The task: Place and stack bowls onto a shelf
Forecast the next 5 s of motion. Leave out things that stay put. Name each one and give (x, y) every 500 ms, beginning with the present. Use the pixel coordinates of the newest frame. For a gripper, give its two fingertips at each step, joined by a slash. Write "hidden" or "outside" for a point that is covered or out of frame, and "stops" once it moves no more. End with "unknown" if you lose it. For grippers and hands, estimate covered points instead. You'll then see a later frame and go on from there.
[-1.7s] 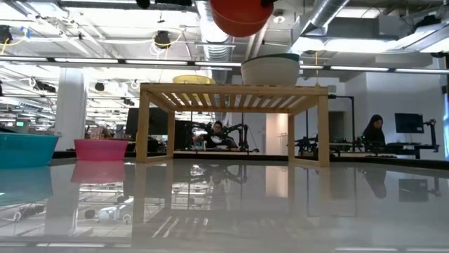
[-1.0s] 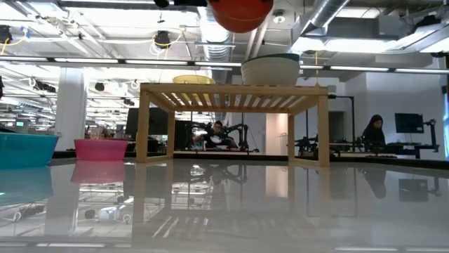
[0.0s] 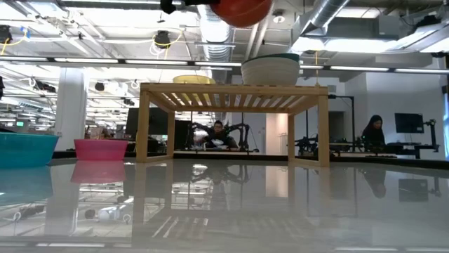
orange bowl: (242, 2) (237, 1) (245, 5) (261, 20) (268, 40) (269, 56) (270, 58) (270, 60) stops
robot's left gripper: outside outside (226, 11)/(226, 11) (242, 32)/(242, 32) (253, 40)/(253, 40) (251, 61)/(252, 60) (249, 50)/(256, 44) (238, 17)/(245, 9) (220, 12)/(226, 2) (186, 6)/outside (185, 7)/outside
robot's right gripper: outside outside outside outside outside/(340, 4) outside/(345, 6) (303, 16)/(313, 25) (310, 4)/(316, 20) (359, 29)/(362, 52) outside outside

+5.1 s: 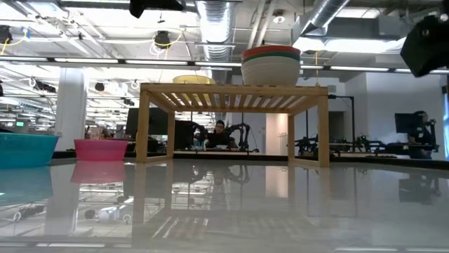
blue-grey bowl: hidden (393, 25) (316, 11) (270, 19) (272, 53) stops
robot's left gripper: (184, 7)/outside (178, 5)/outside (176, 8)/outside (162, 27)/(167, 17) (159, 29)/(165, 19) (148, 40)/(155, 32) (125, 57)/(131, 53) (96, 112)/(97, 112) (95, 119)/(98, 120) (82, 124)/(91, 125) (72, 140)/(89, 140)
robot's right gripper: outside (394, 76)/(394, 77) (290, 10)/(290, 11) (284, 36)/(285, 36) (282, 44)/(289, 47) (290, 46)/(302, 50) (294, 27)/(305, 32) (313, 11)/(324, 18) (313, 7)/(324, 14) (322, 8)/(333, 15) (327, 12)/(338, 17)

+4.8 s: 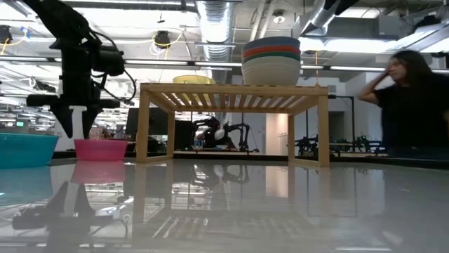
translucent pink bowl: (100, 150) (104, 145) (107, 141) (130, 95) (167, 41) (193, 59) (194, 69) (191, 75) stops
robot's left gripper: (74, 136)/(86, 136) (69, 144)/(89, 144) (82, 151)/(83, 151) (109, 95)/(109, 95) (154, 46)/(154, 46) (187, 64)/(187, 64) (182, 73)/(183, 73) (174, 75)/(184, 70) (175, 77)/(183, 74) (182, 65)/(190, 62) (175, 82)/(183, 80)
robot's right gripper: (326, 11)/(337, 16) (328, 12)/(338, 17) (328, 12)/(338, 17) (328, 10)/(338, 16) (326, 10)/(337, 17) (326, 7)/(337, 15) (325, 4)/(336, 13) (323, 3)/(333, 12) (317, 4)/(328, 13) stops

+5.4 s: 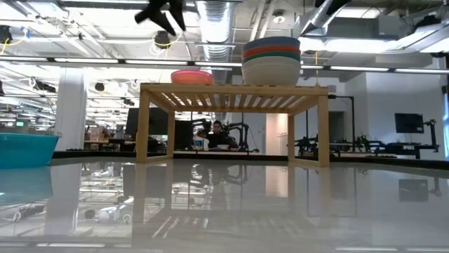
translucent turquoise bowl: (18, 150) (18, 150) (18, 150) (20, 150) (28, 145) (93, 80) (151, 46) (181, 56) (192, 63) stops
robot's left gripper: (179, 37)/(186, 33) (141, 37)/(150, 32) (81, 77)/(94, 71) (29, 119)/(40, 118) (18, 149)/(20, 149) (93, 73)/(93, 73) (157, 39)/(157, 39) (180, 57)/(180, 57) (188, 57)/(185, 56) (184, 38)/(182, 35) (197, 49)/(195, 46)
robot's right gripper: (316, 8)/(327, 16) (310, 12)/(321, 19) (307, 10)/(318, 18) (308, 9)/(319, 17) (308, 9)/(319, 18) (308, 9)/(319, 17) (307, 5)/(318, 15) outside/(320, 7) outside/(320, 4) (308, 2)/(319, 12) outside/(320, 4)

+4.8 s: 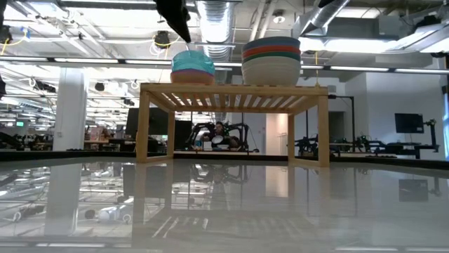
robot's left gripper: (189, 41)/(187, 38) (198, 54)/(196, 51) (204, 46)/(203, 45) (189, 73)/(189, 71) (203, 43)/(204, 41) (157, 45)/(158, 41) (98, 45)/(98, 40) (50, 89)/(43, 83) outside outside outside
robot's right gripper: outside/(319, 8) outside/(321, 2) outside/(321, 4) outside/(321, 8) (311, 0)/(322, 10) (315, 31)/(326, 37) (294, 28)/(305, 37) (293, 22)/(304, 34) (295, 15)/(305, 28) (294, 18)/(304, 30) (294, 18)/(304, 30)

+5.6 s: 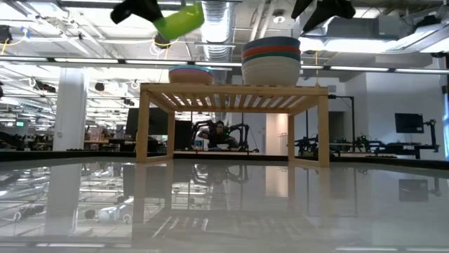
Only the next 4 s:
translucent lime green bowl: (180, 22) (189, 52) (190, 68) stops
robot's left gripper: (165, 25)/(165, 25) (181, 48)/(181, 48) (178, 65)/(181, 63) (177, 10)/(181, 5) outside outside outside (129, 33)/(128, 33) (121, 38)/(121, 38)
robot's right gripper: (293, 18)/(303, 31) (302, 8)/(312, 24) (303, 9)/(312, 24) outside outside outside outside (350, 22)/(350, 23) (374, 10)/(374, 11)

